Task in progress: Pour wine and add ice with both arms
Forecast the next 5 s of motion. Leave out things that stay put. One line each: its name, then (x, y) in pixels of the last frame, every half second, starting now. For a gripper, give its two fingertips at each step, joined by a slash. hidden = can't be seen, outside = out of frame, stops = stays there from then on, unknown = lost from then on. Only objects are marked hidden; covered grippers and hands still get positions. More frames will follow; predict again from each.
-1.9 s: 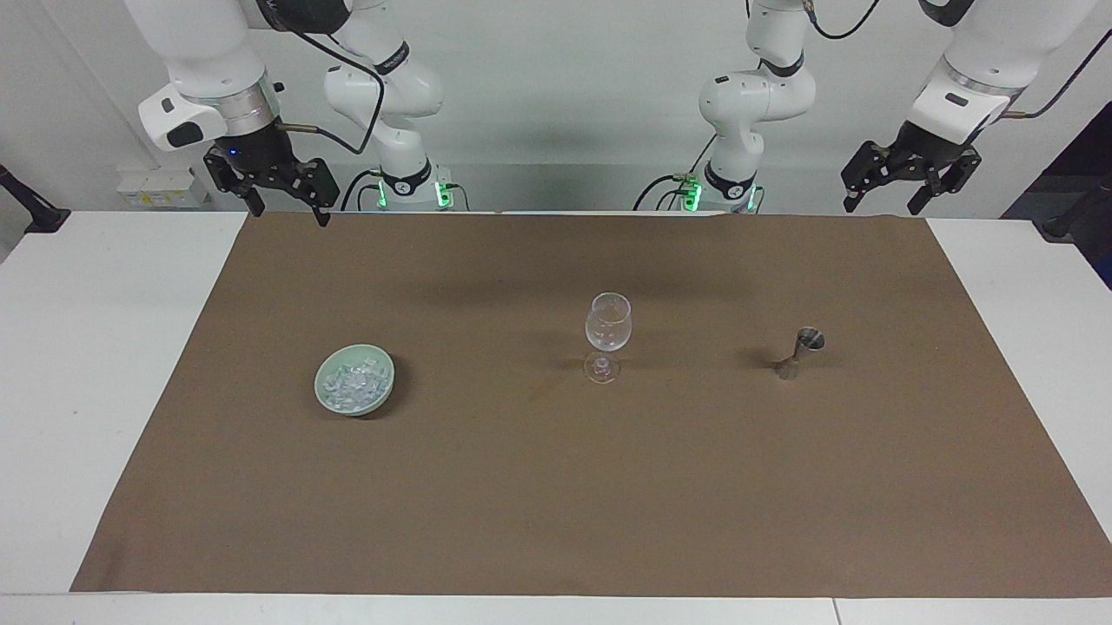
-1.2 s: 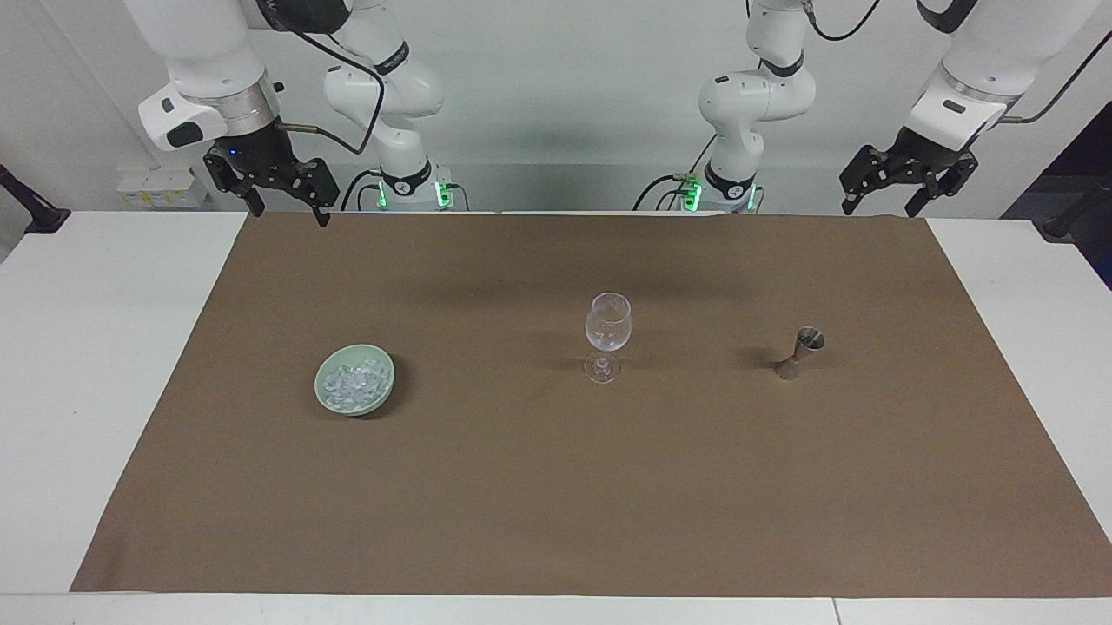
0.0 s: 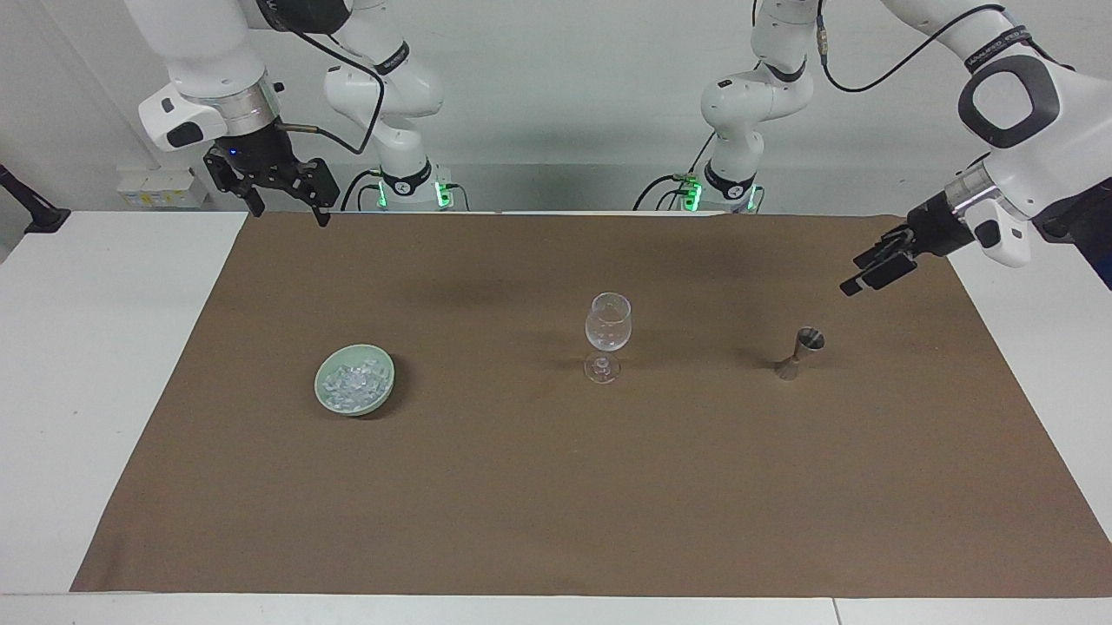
robot's left gripper: (845, 289)/(858, 265) (882, 332)/(867, 293) (879, 360)/(860, 317) (872, 378)/(849, 334) (835, 381)/(816, 338) (812, 382)/(795, 341) (807, 381)/(792, 340) (803, 378)/(789, 342) (797, 373)/(788, 348) stops

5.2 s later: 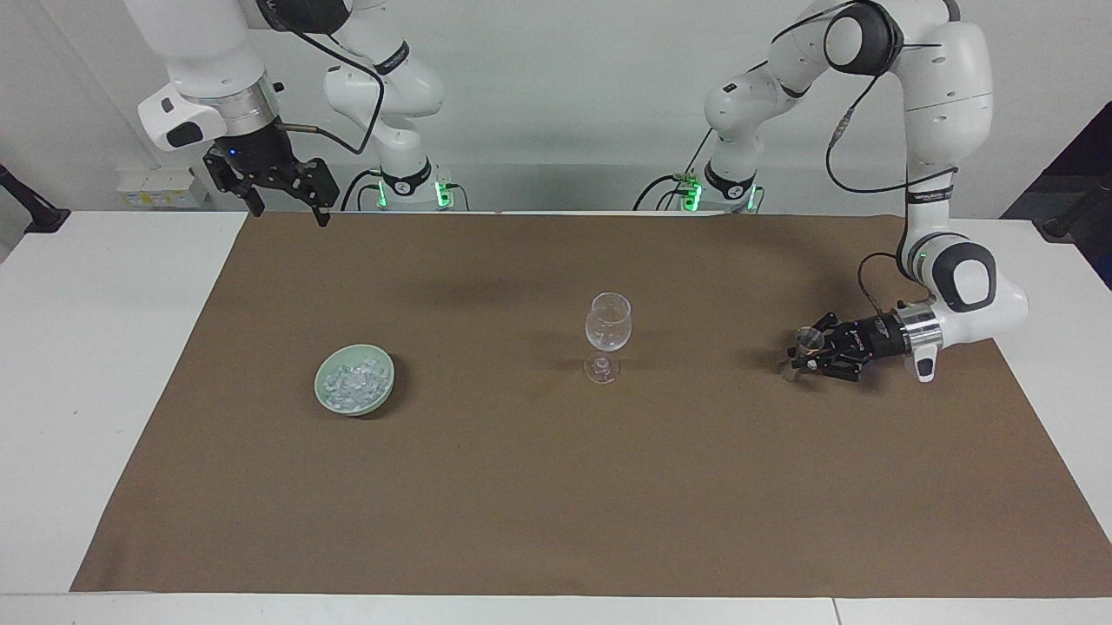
metal jigger: (799, 354) (817, 348) (833, 338) (812, 330) (769, 316) (726, 303) (688, 299) (667, 302) (657, 306) (651, 307) (647, 307)
robot's left gripper: (793, 365)/(790, 356) (810, 362)/(806, 353) (833, 349)/(827, 339) (805, 343)/(800, 333) (755, 335)/(751, 324) (723, 316)/(720, 306) (678, 315)/(675, 304) (661, 317)/(659, 307) (653, 322)/(651, 312) (647, 323)/(646, 313) (643, 320)/(643, 311)

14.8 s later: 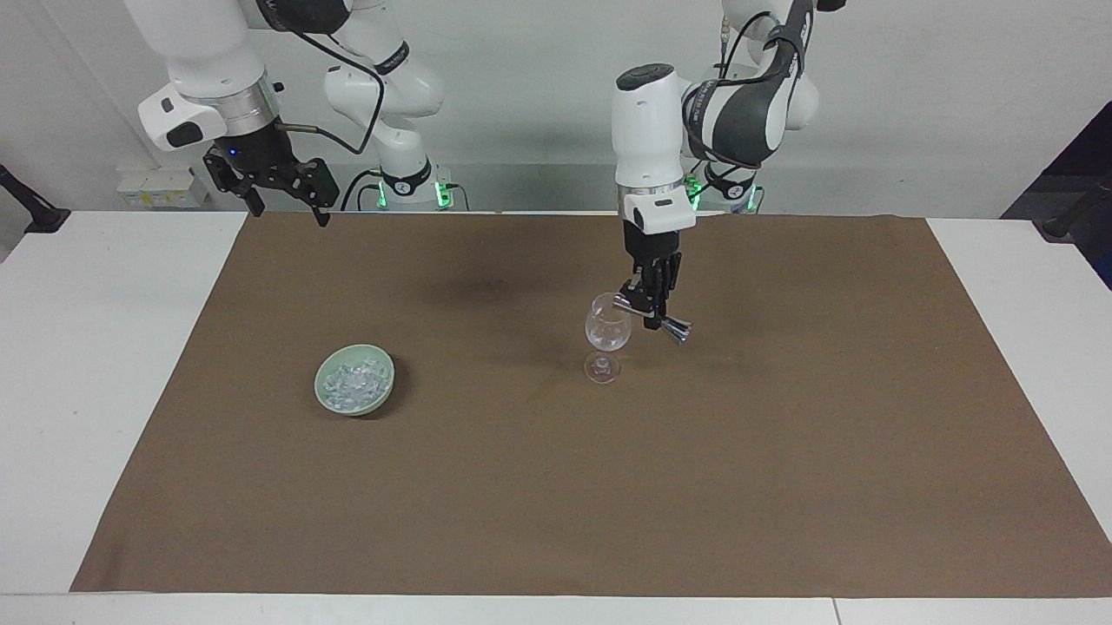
metal jigger: (652, 316) (653, 316) (650, 315) (650, 314) (650, 314) (645, 311) (672, 315) (731, 325) (772, 354) (782, 365) (794, 370)
robot's left gripper: (652, 328)/(658, 322) (654, 328)/(660, 322) (651, 326)/(657, 320) (650, 326)/(656, 320) (650, 326)/(656, 320) (645, 322)/(650, 315) (670, 329)/(671, 320) (724, 335)/(721, 325) (772, 371)/(766, 360) (786, 380)/(779, 370) (795, 381)/(788, 371)
robot's right gripper: (262, 212)/(323, 221) (262, 212)/(323, 221) (262, 212)/(323, 221) (262, 212)/(323, 221) (262, 212)/(323, 221) (262, 212)/(323, 221) (262, 212)/(323, 221) (262, 212)/(323, 221) (262, 213)/(323, 222) (273, 246)/(333, 254) (300, 306)/(354, 312)

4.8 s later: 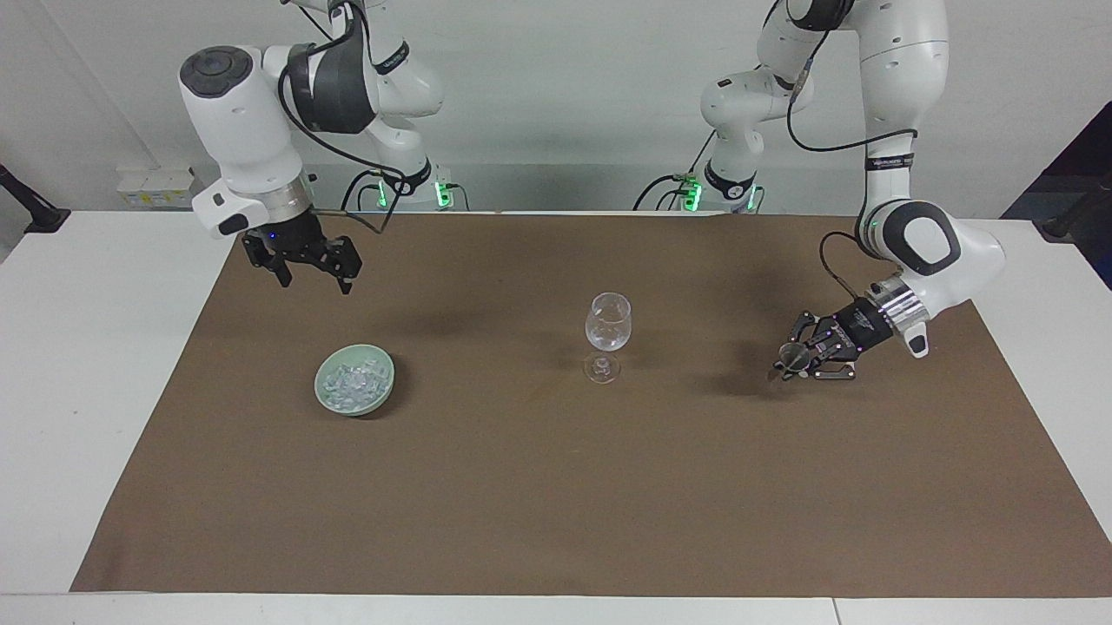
metal jigger: (785, 370) (808, 370) stops
clear ice cube: (353, 379) (353, 379) (353, 379) (353, 379) (353, 379) (351, 379) (343, 376) (337, 356) (375, 332) (482, 313) (591, 290)
robot's left gripper: (785, 380)/(778, 370) (805, 383)/(797, 374) (808, 381)/(801, 372) (805, 380)/(798, 371) (810, 382)/(796, 364) (821, 386)/(793, 349) (837, 378)/(817, 341) (878, 371)/(870, 338) (923, 367)/(925, 340) (915, 349)/(945, 333) (860, 310)/(911, 307)
robot's right gripper: (291, 284)/(347, 291) (313, 335)/(364, 340) (323, 359)/(371, 364) (333, 372)/(373, 376) (339, 375)/(369, 377) (343, 376)/(366, 378) (340, 382)/(353, 383) (329, 348)/(343, 351) (364, 327)/(379, 330) (497, 307)/(510, 308) (587, 288)/(601, 289)

